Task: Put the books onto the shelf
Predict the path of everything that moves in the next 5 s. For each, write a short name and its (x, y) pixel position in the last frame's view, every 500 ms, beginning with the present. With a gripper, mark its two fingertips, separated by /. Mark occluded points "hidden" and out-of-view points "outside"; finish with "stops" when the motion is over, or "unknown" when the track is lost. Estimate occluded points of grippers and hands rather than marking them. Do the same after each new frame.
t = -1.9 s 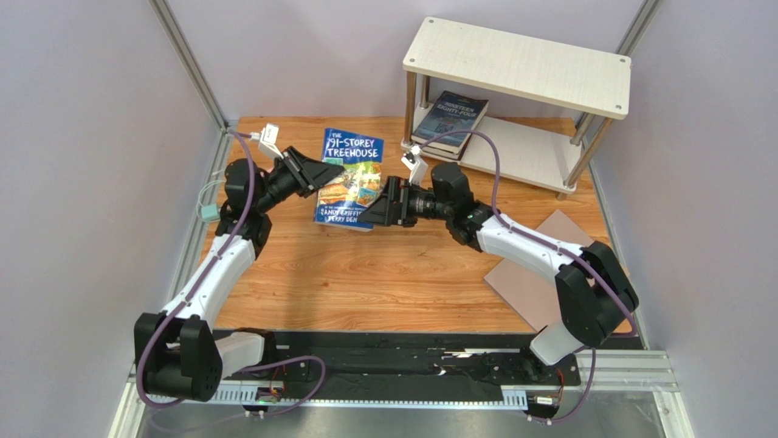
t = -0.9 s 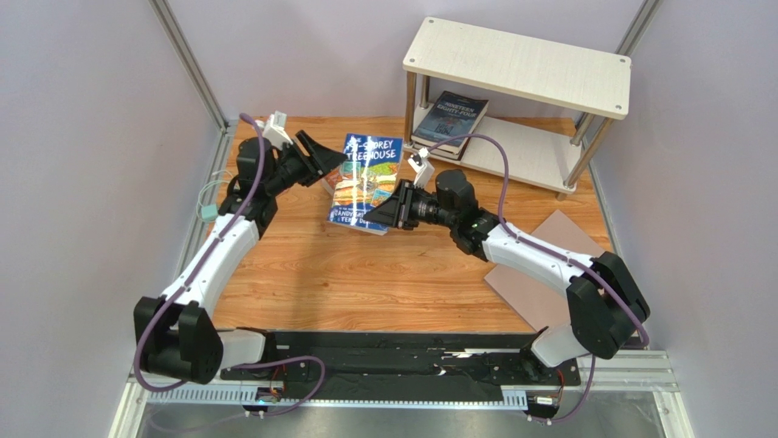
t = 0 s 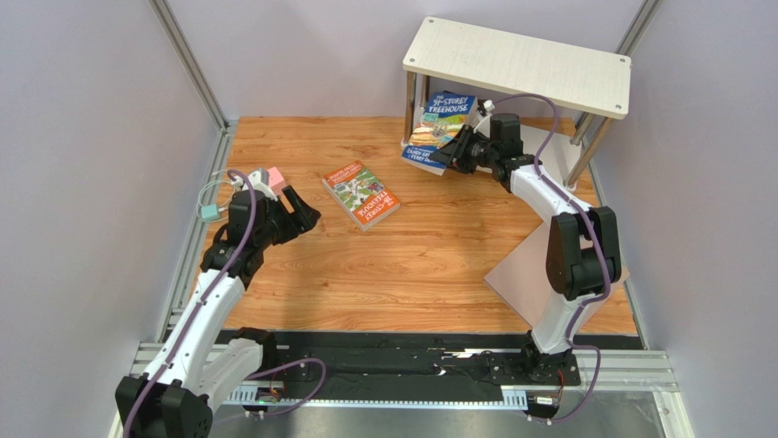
blue Treehouse book: (439, 131) (447, 122) (450, 112) (452, 108) (447, 111) (444, 115) stops
robot's left gripper: (295, 224)/(318, 213) (298, 236)/(320, 225) (298, 239)/(320, 229) (298, 241)/(320, 231) (299, 240)/(320, 230) (300, 243)/(321, 233) (300, 242)/(321, 233) (301, 244)/(321, 235) (302, 245)/(322, 236) (311, 248)/(324, 242) (328, 215)/(328, 215)
robot's right gripper: (433, 158)/(436, 160) (439, 147)/(441, 150) (448, 130)/(449, 133) (448, 130)/(449, 133) (446, 124)/(454, 137) (452, 137)/(453, 139) (454, 138)/(456, 141) (453, 133)/(456, 139) (455, 127)/(469, 146) (437, 168)/(460, 181) (384, 196)/(409, 202)

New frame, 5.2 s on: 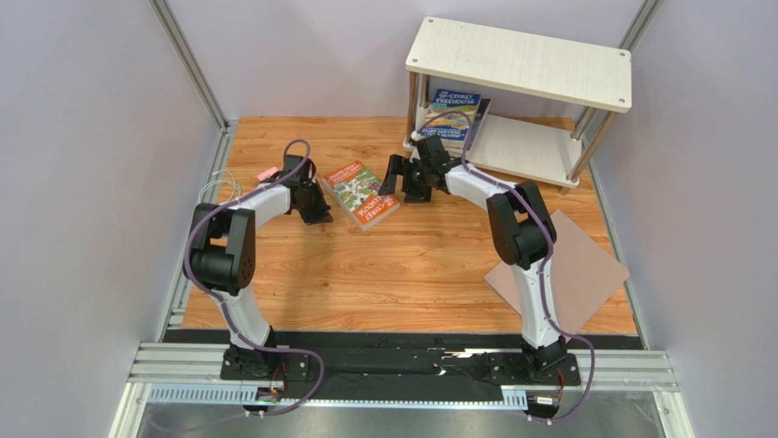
orange Treehouse book: (361, 195) (357, 210) (357, 223) (361, 223) (362, 230) (359, 251) (361, 254) (360, 255) (361, 252) stops
robot's left gripper: (332, 219)/(332, 219) (326, 221)/(326, 221) (316, 218)/(316, 218) (322, 245)/(322, 245) (326, 253)/(326, 253) (333, 219)/(333, 219) (323, 233)/(323, 233) (328, 265)/(328, 265) (333, 268)/(333, 268) (334, 268)/(334, 268) (328, 264)/(332, 263)
robot's right gripper: (380, 195)/(404, 201) (345, 245)/(370, 241) (372, 205)/(398, 206) (374, 193)/(399, 195) (372, 229)/(396, 230) (346, 306)/(370, 296) (365, 254)/(391, 246) (361, 258)/(385, 252) (359, 254)/(380, 252) (355, 248)/(370, 247) (363, 250)/(363, 250)

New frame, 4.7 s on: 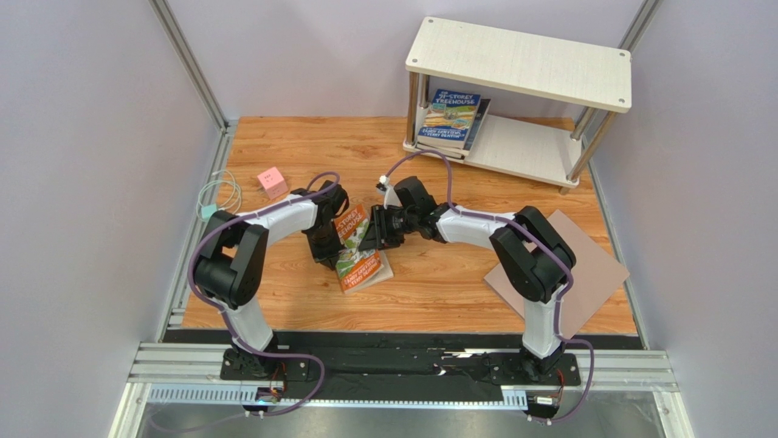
orange Treehouse book: (360, 248) (361, 245) (368, 186) (372, 186) (374, 185) (367, 190) (370, 196) (376, 190) (381, 188) (411, 161) (436, 138)
robot's left gripper: (334, 267)/(334, 267) (320, 244)/(330, 241) (318, 219)/(340, 212) (341, 202)/(359, 198) (348, 195)/(361, 192) (367, 191)/(370, 192) (370, 195)/(373, 196) (377, 191)/(380, 192) (362, 172)/(375, 169) (304, 209)/(326, 198) (306, 225)/(328, 216)
robot's right gripper: (359, 250)/(365, 250) (364, 245)/(364, 245) (376, 192)/(376, 192) (375, 196)/(375, 196) (378, 192)/(378, 193) (378, 200)/(378, 200) (384, 212)/(395, 211) (389, 221)/(394, 221) (393, 221)/(393, 222) (420, 183)/(422, 184) (441, 164)/(442, 166)

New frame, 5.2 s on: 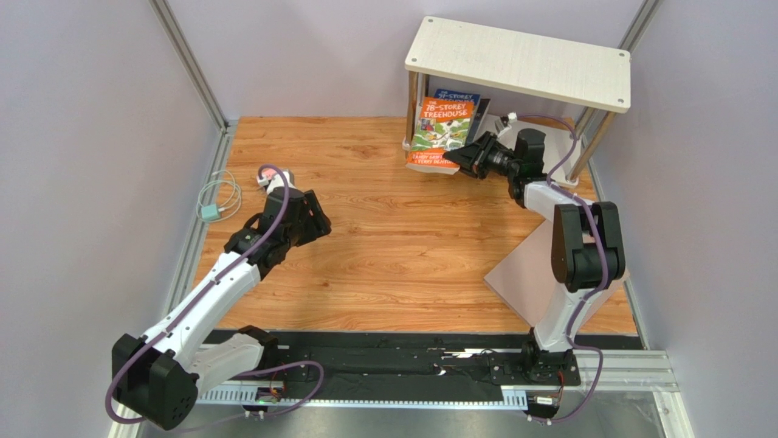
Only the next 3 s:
orange Treehouse book: (440, 135) (448, 104) (453, 97) (451, 105) stops
robot's right gripper: (446, 156)/(447, 159) (456, 125)/(456, 128) (461, 113)/(461, 115) (459, 124)/(459, 127) (459, 115)/(463, 129) (462, 118)/(470, 135) (460, 174)/(486, 189)

